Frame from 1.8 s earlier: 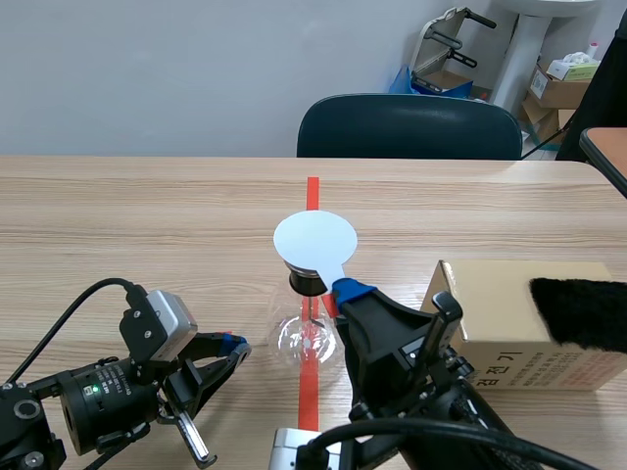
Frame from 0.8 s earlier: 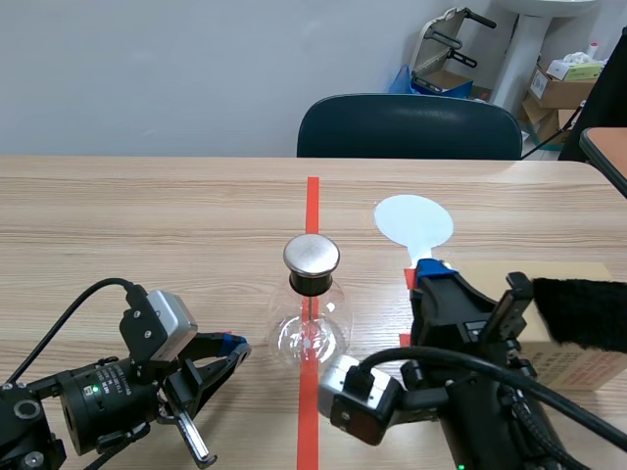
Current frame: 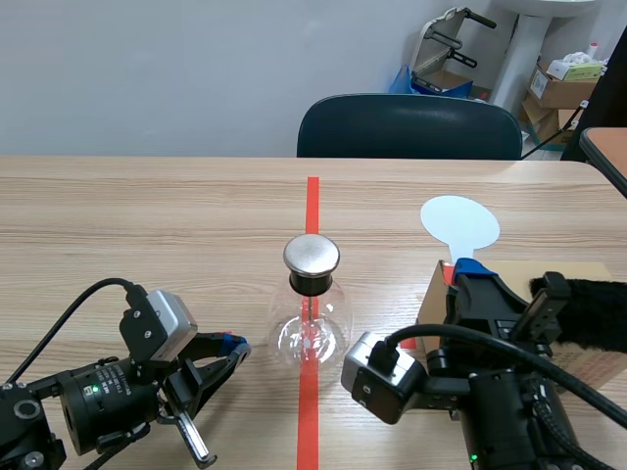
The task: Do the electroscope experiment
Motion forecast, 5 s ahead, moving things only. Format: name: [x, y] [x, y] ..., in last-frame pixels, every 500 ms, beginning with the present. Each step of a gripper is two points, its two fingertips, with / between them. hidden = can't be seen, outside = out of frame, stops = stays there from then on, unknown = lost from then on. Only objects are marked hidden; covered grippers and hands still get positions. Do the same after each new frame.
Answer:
white plastic paddle with red tape: [459, 233] [459, 233] [459, 233] [458, 229] [456, 224] [466, 243] [492, 299] [509, 337] [503, 328] [502, 336] [502, 338]
robot's left gripper: [248, 348]/[248, 348] [248, 348]/[248, 348] [249, 347]/[249, 347] [249, 347]/[249, 347] [249, 347]/[249, 347] [216, 337]/[217, 338] [150, 360]/[160, 437] [105, 352]/[97, 441] [109, 364]/[103, 456] stops
robot's right gripper: [461, 277]/[461, 276] [461, 277]/[461, 276] [461, 277]/[461, 276] [461, 277]/[461, 276] [461, 277]/[461, 276] [479, 308]/[480, 307] [533, 345]/[534, 344] [530, 385]/[531, 384] [525, 376]/[526, 375] [515, 396]/[540, 352] [507, 410]/[550, 334]

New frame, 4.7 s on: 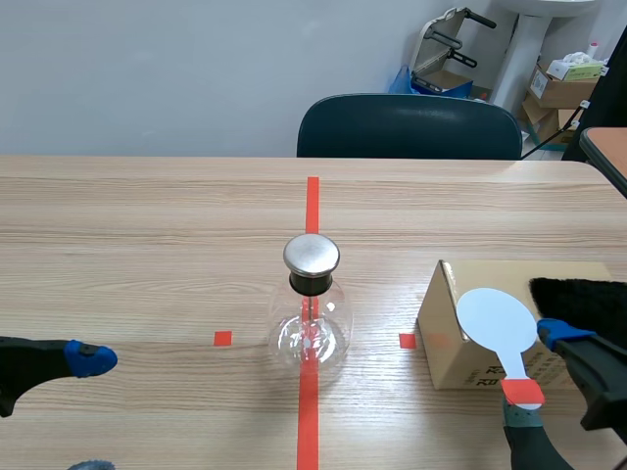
robot's left gripper: [111, 368]/[106, 460] [111, 368]/[106, 460] [111, 368]/[106, 460] [111, 368]/[106, 460] [111, 369]/[106, 460] [111, 369]/[106, 460] [111, 369]/[106, 460] [111, 369]/[106, 460] [111, 369]/[106, 460] [111, 369]/[106, 460] [85, 316]/[93, 380]
robot's right gripper: [509, 406]/[547, 339] [507, 410]/[550, 334] [506, 410]/[549, 334] [506, 410]/[549, 334] [506, 410]/[549, 334] [506, 410]/[549, 334] [506, 410]/[549, 334] [506, 410]/[549, 334] [506, 410]/[549, 334] [508, 409]/[552, 333] outside/[615, 387]

